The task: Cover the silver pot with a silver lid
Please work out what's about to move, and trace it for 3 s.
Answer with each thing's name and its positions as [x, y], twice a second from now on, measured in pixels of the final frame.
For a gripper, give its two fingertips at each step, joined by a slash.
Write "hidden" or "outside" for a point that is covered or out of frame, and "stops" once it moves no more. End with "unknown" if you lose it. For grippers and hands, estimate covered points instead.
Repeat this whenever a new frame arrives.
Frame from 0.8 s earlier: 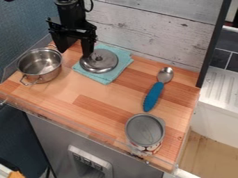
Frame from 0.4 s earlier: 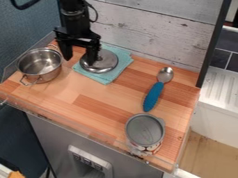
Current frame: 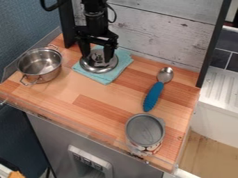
silver lid: [99, 61] [99, 61] [102, 62] [90, 50] [51, 55] [37, 60] [36, 60]
black robot gripper: [86, 57]/[107, 62] [95, 58]/[108, 61] [97, 59]/[105, 61] [85, 47]/[94, 48] [45, 51]/[56, 52] [31, 55]/[42, 55] [26, 51]/[44, 53]

